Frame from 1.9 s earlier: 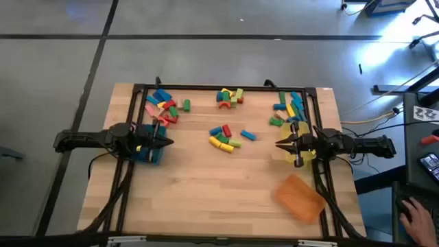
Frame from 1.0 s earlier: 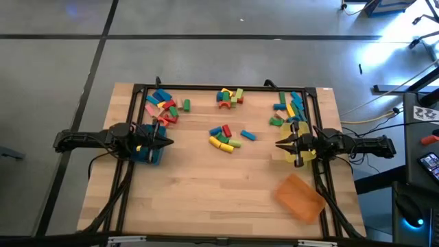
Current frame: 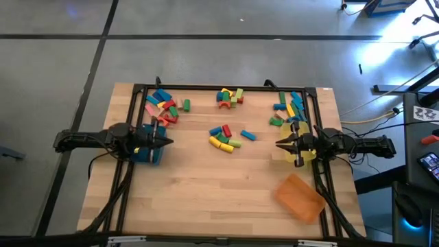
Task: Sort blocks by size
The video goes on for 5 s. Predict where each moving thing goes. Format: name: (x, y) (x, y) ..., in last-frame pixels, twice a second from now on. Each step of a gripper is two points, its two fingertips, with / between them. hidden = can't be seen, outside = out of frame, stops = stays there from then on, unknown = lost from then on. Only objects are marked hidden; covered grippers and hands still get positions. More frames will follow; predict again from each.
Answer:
blue cylinder block: (248, 135) (248, 135) (248, 135) (248, 135) (248, 135) (248, 135) (248, 135) (249, 133) (251, 131) (253, 128) (271, 124)
robot's left gripper: (174, 142)/(174, 142) (174, 139)/(174, 139) (173, 129)/(173, 129) (174, 129)/(174, 129) (176, 128)/(176, 128) (176, 128)/(176, 128) (177, 128)/(177, 128) (182, 131)/(182, 131) stops
robot's right gripper: (276, 146)/(275, 144) (276, 136)/(276, 135) (277, 130)/(277, 128) (270, 128)/(270, 126) (256, 128)/(257, 126) (243, 129)/(245, 122) (247, 139)/(251, 130) (248, 139)/(250, 133) (248, 137)/(251, 133) (253, 130)/(256, 126) (274, 127)/(277, 124)

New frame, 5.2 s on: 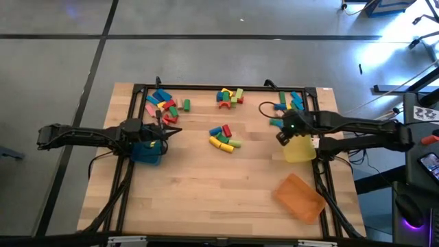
blue cylinder block: (278, 123) hidden (293, 140) stops
teal tray: (148, 144) (148, 144) (148, 144) (148, 144) (148, 144) (148, 144) (148, 144) (148, 144) (148, 144) (146, 153) (146, 154)
robot's left gripper: (182, 130)/(182, 130) (182, 130)/(182, 130) (182, 130)/(182, 130) (182, 130)/(182, 130) (182, 130)/(182, 130) (182, 129)/(182, 129) (184, 116)/(184, 116) (177, 118)/(177, 118) (169, 117)/(171, 122) (171, 118)/(172, 124) (172, 121)/(172, 123)
robot's right gripper: (282, 130)/(286, 127) (294, 137)/(298, 134) (291, 135)/(296, 133) (268, 123)/(276, 118) (262, 118)/(271, 113) (254, 114)/(262, 109) (240, 94)/(248, 88) (232, 83)/(239, 74) (230, 88)/(236, 78) stops

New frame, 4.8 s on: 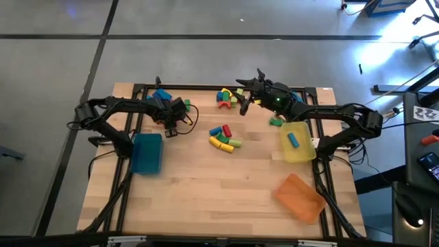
robot's left gripper: (171, 120)/(172, 123) (176, 119)/(177, 121) (165, 127)/(165, 128) (152, 144)/(153, 147) (154, 145)/(155, 148) (158, 141)/(159, 146) (170, 121)/(171, 126) (189, 113)/(191, 119) (194, 119)/(196, 124) (194, 124)/(195, 130) (193, 125)/(193, 130)
robot's right gripper: (230, 90)/(236, 80) (230, 90)/(236, 80) (230, 90)/(236, 81) (230, 90)/(236, 81) (230, 90)/(236, 80) (230, 90)/(236, 80) (230, 91)/(236, 81) (231, 96)/(236, 87) (232, 118)/(236, 110) (229, 125)/(234, 117) (226, 125)/(232, 117)

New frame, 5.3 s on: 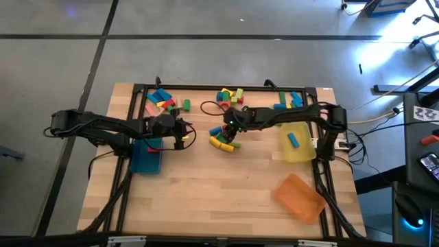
robot's right gripper: (226, 129)/(233, 122) (225, 133)/(231, 126) (227, 133)/(231, 129) (229, 132)/(232, 128) (239, 132)/(242, 127) (259, 151)/(263, 146) (283, 174)/(287, 169) (300, 187)/(304, 181) (302, 185)/(307, 180) (296, 186)/(303, 177) (255, 160)/(260, 151)

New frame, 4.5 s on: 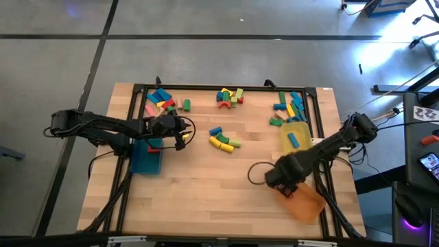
robot's right gripper: (296, 186)/(303, 177) (255, 160)/(260, 151) (238, 149)/(240, 139) (234, 149)/(236, 139) (235, 147)/(236, 142) (243, 152)/(245, 147) (272, 174)/(276, 169) (291, 182)/(296, 176) (297, 194)/(300, 187) (300, 195)/(308, 188) (266, 169)/(273, 162)

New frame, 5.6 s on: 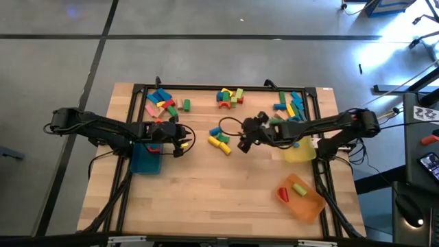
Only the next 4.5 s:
green arch block: (222, 138) (222, 138) (222, 138) (222, 138) (222, 138) (222, 138) (222, 137) (217, 132) (212, 133) (207, 135)
yellow cylinder block: (225, 148) (225, 148) (225, 148) (225, 148) (225, 148) (224, 150) (222, 155) (218, 162) (215, 168) (213, 173)
robot's right gripper: (237, 132)/(244, 124) (228, 139)/(232, 130) (226, 140)/(231, 131) (224, 141)/(228, 132) (225, 142)/(230, 133) (225, 143)/(229, 134) (225, 142)/(228, 136) (223, 136)/(225, 131) (216, 137)/(218, 131) (211, 138)/(212, 132)

